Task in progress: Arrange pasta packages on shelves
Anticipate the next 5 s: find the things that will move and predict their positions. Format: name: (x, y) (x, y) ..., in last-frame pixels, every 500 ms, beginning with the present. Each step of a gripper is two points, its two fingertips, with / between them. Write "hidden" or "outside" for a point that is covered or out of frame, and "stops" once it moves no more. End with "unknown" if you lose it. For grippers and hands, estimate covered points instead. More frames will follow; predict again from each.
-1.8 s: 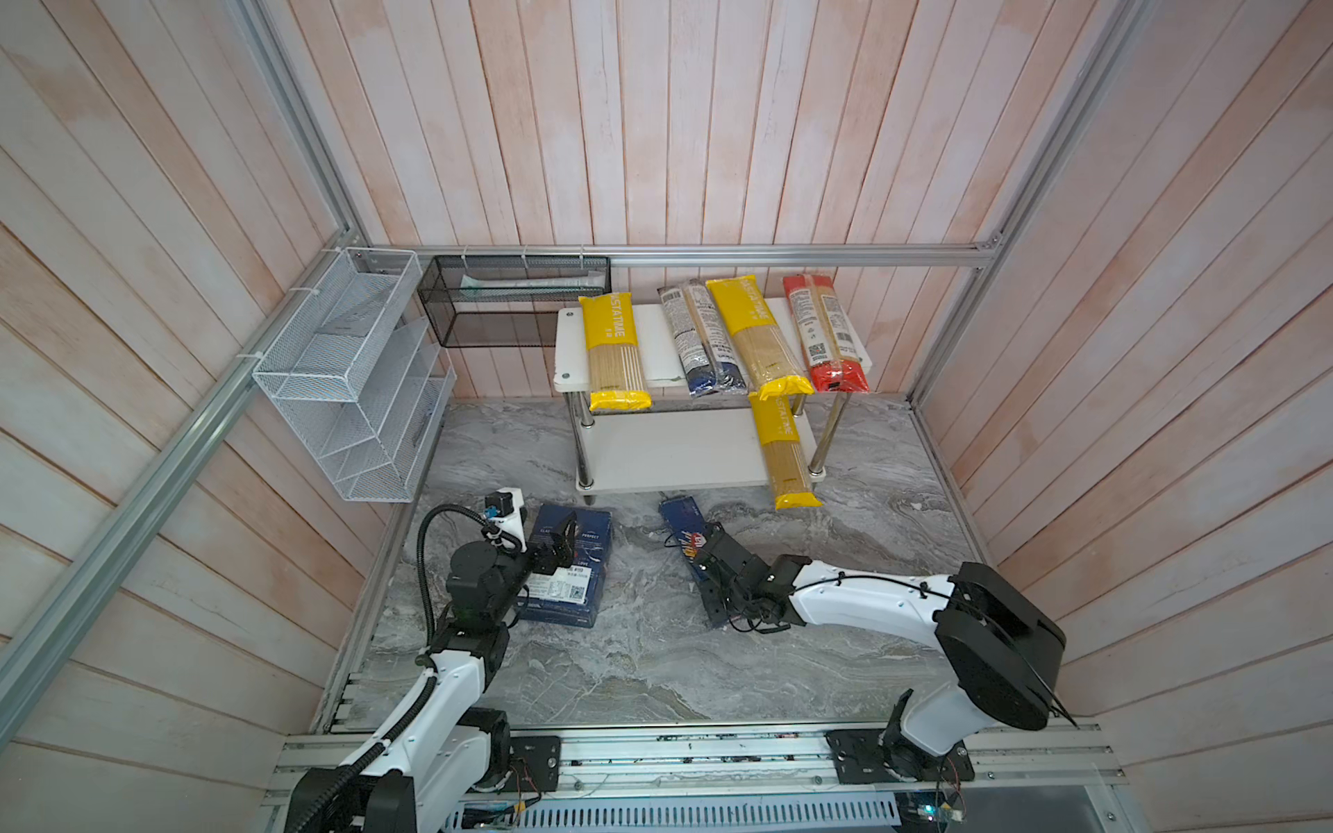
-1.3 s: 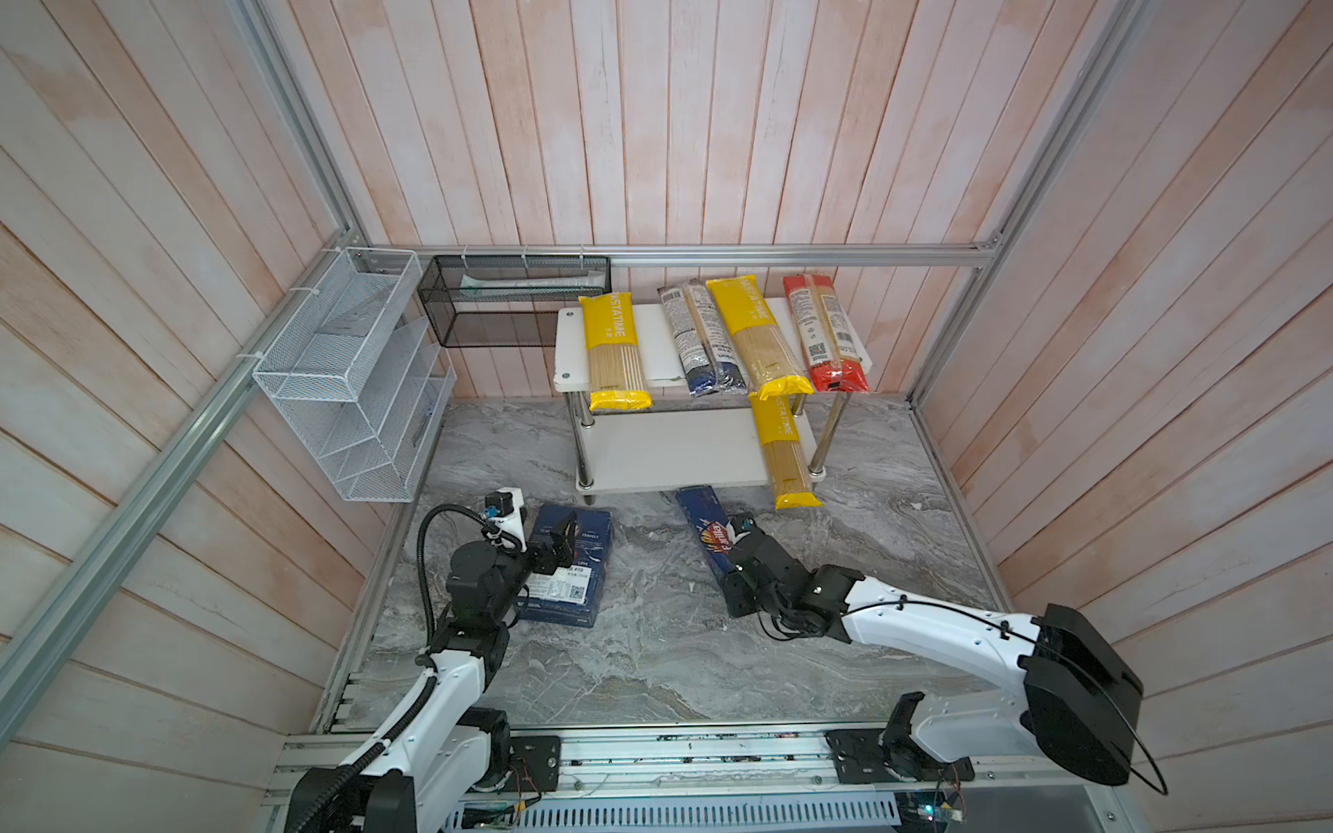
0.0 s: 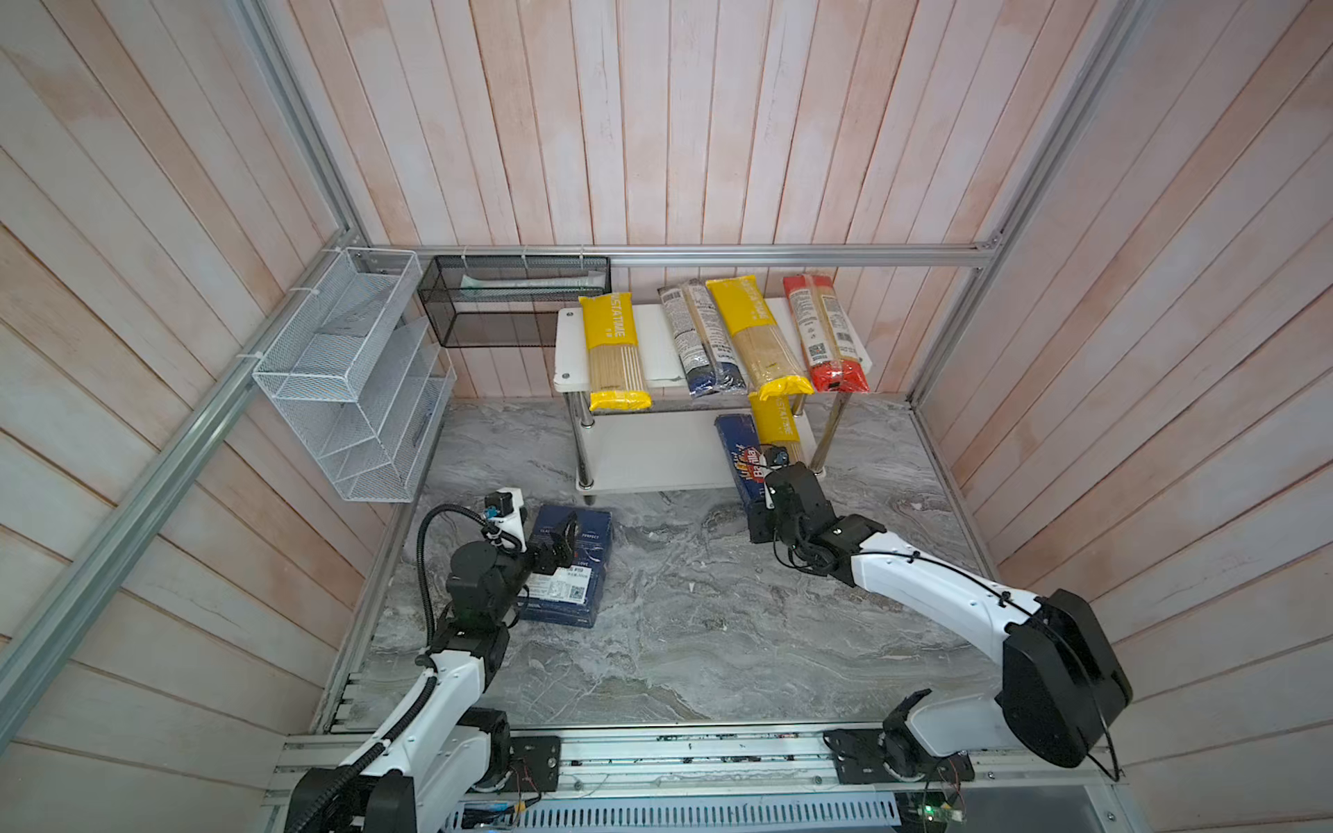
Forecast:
narrow blue spaghetti box: (750, 477) (746, 464) (743, 453) stops
robot's right gripper: (750, 506)/(768, 504) (744, 489)/(761, 487) (744, 482)/(761, 480) (740, 474)/(756, 473) (738, 473)/(756, 472) (734, 453)/(760, 453) (741, 462)/(774, 459) (732, 490)/(763, 476) (740, 512)/(772, 497) stops

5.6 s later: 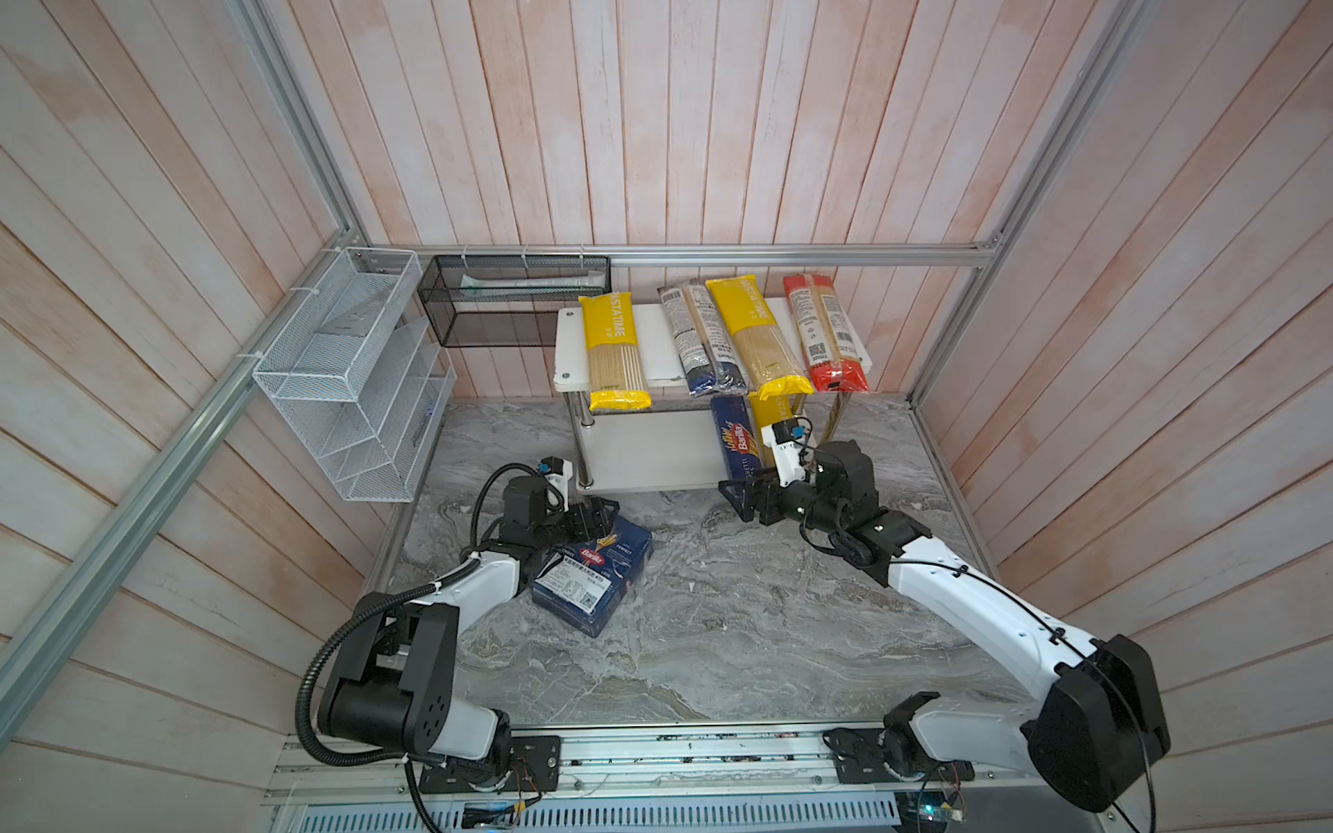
robot's left gripper: (580, 513)/(619, 507) (646, 501)/(680, 504) (591, 513)/(631, 510) (565, 589)/(601, 572) (557, 611)/(597, 586) (562, 606)/(601, 583) (559, 606)/(600, 585) (557, 602)/(599, 583) (559, 602)/(602, 585) (566, 599)/(610, 585) (570, 590)/(614, 576)
robot's right gripper: (721, 485)/(752, 476) (741, 490)/(774, 487) (720, 505)/(748, 501) (684, 521)/(708, 506) (653, 537)/(672, 515) (642, 545)/(660, 523) (631, 555)/(648, 535) (625, 556)/(640, 537) (624, 556)/(640, 539) (623, 546)/(640, 530) (630, 540)/(648, 524)

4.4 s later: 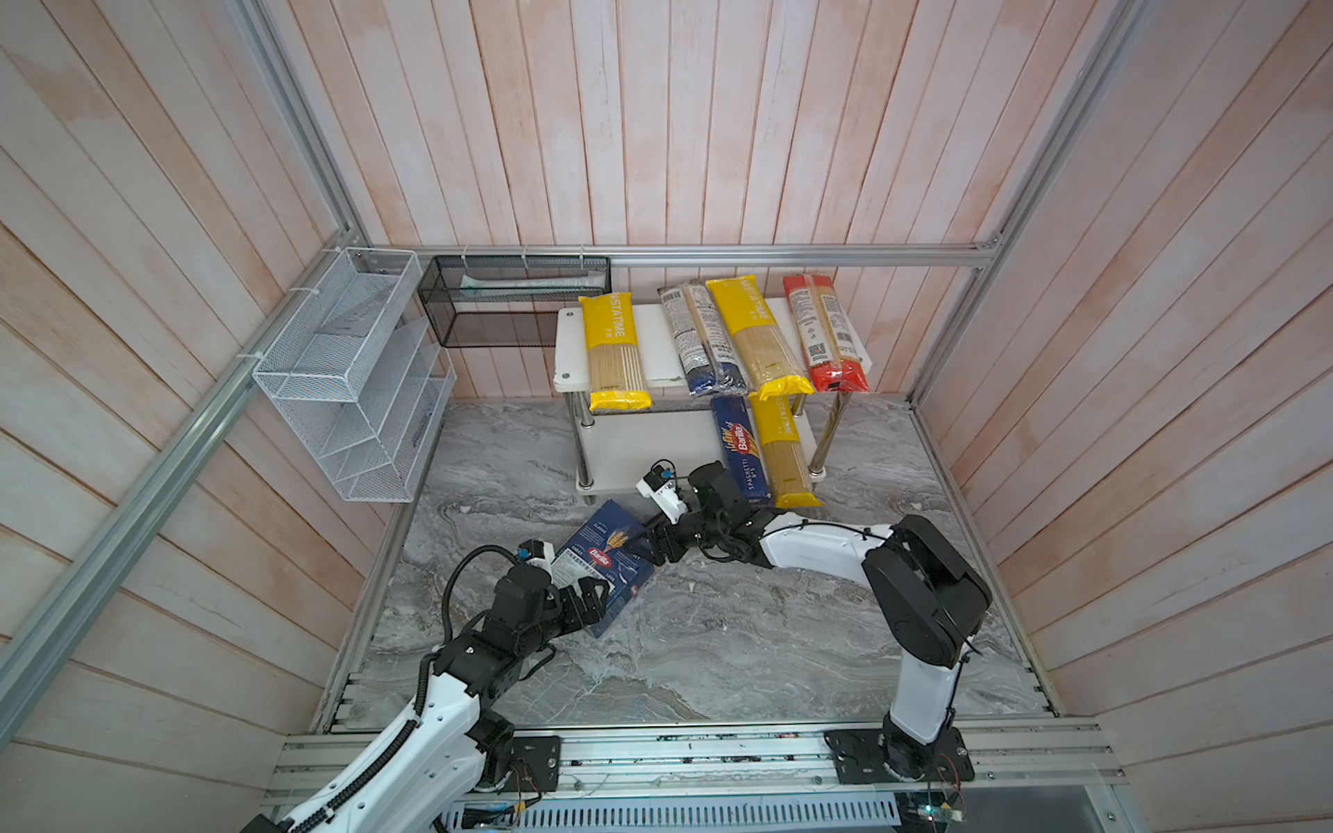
wide blue pasta box: (600, 569) (606, 566) (614, 558) (624, 568) (627, 574) (627, 575) (627, 575) (635, 572) (641, 564) (646, 554) (648, 539)
robot's left gripper: (565, 600)/(608, 585) (568, 596)/(611, 582) (575, 582)/(619, 570) (577, 574)/(620, 563) (567, 577)/(611, 562) (568, 584)/(612, 567) (573, 581)/(616, 564) (583, 580)/(627, 565) (592, 572)/(638, 558) (598, 551)/(644, 539) (601, 544)/(647, 532)
robot's right gripper: (623, 548)/(640, 532) (628, 546)/(645, 529) (631, 530)/(649, 513) (657, 580)/(678, 566) (661, 563)/(686, 554) (662, 564)/(686, 558) (654, 572)/(676, 565) (652, 567)/(675, 560) (656, 557)/(681, 551) (661, 552)/(687, 546) (662, 528)/(689, 522)

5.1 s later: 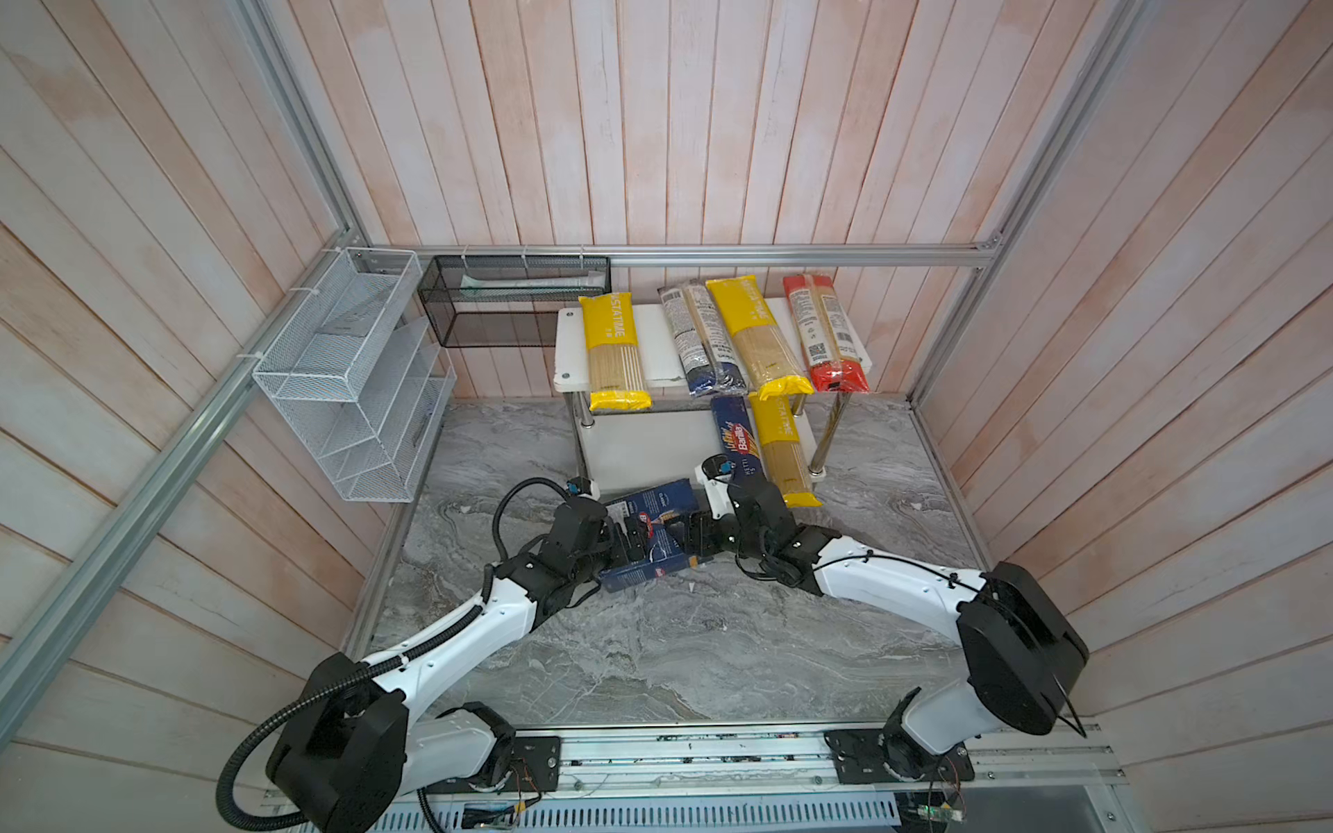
wide blue pasta box: (648, 535) (656, 516) (654, 499) (658, 478) (658, 470) (658, 465) (658, 464) (658, 464) (658, 464) (658, 463) (656, 453)
robot's left gripper: (602, 540)/(648, 528) (612, 519)/(659, 510) (609, 501)/(655, 492) (614, 477)/(659, 467) (611, 457)/(656, 448) (612, 456)/(656, 447) (607, 457)/(652, 450) (591, 463)/(638, 457) (561, 509)/(610, 499) (532, 555)/(581, 538) (524, 562)/(573, 544)
robot's right gripper: (664, 525)/(690, 519) (673, 510)/(700, 505) (671, 493)/(698, 488) (674, 468)/(699, 465) (673, 477)/(696, 476) (674, 459)/(697, 459) (678, 461)/(705, 458) (695, 459)/(722, 454) (659, 515)/(682, 500) (636, 516)/(657, 503) (625, 500)/(645, 488)

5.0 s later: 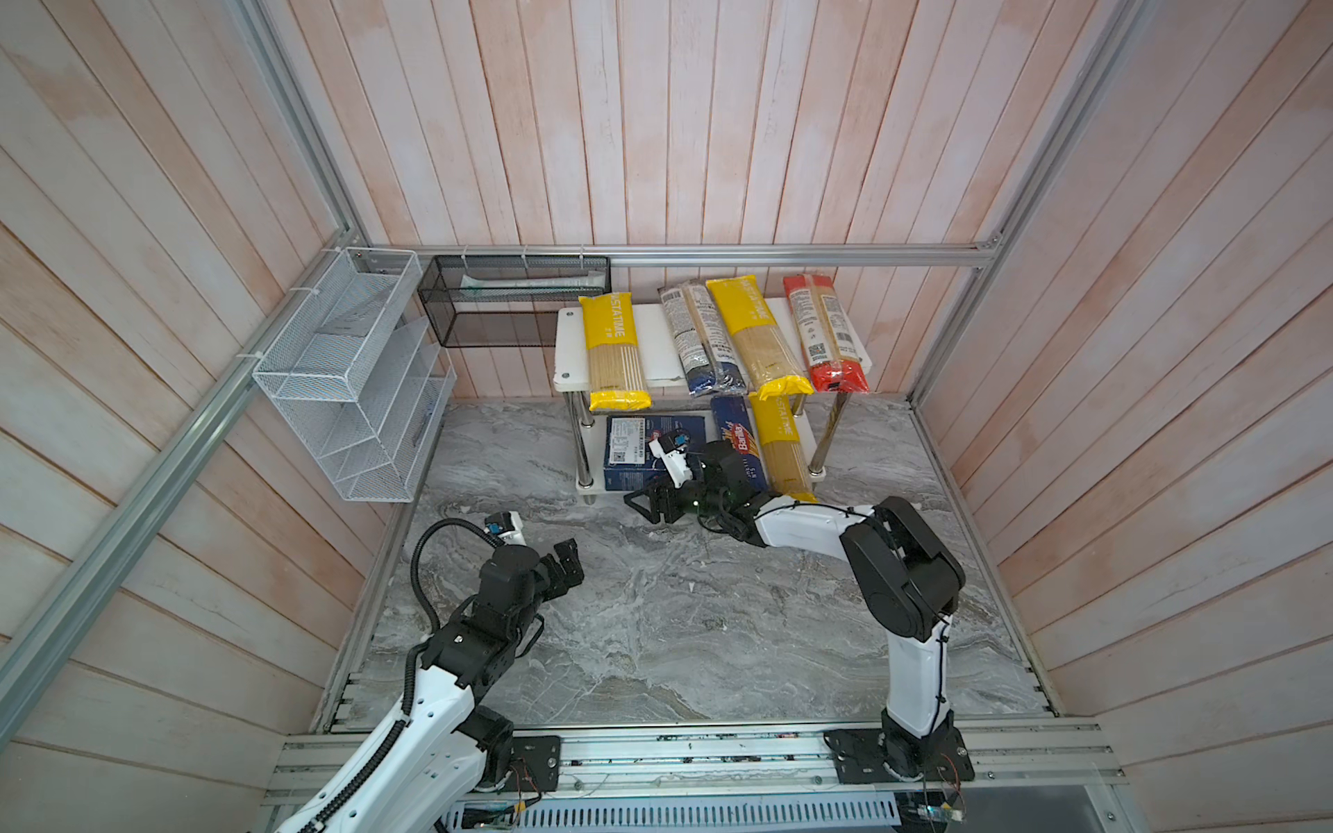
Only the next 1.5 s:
robot's left gripper: (523, 561)/(573, 543) (492, 538)/(541, 515) (460, 532)/(510, 511) (477, 522)/(527, 512)
robot's right gripper: (625, 499)/(646, 486) (640, 495)/(664, 482) (833, 484)/(882, 496) (857, 510)/(906, 521)

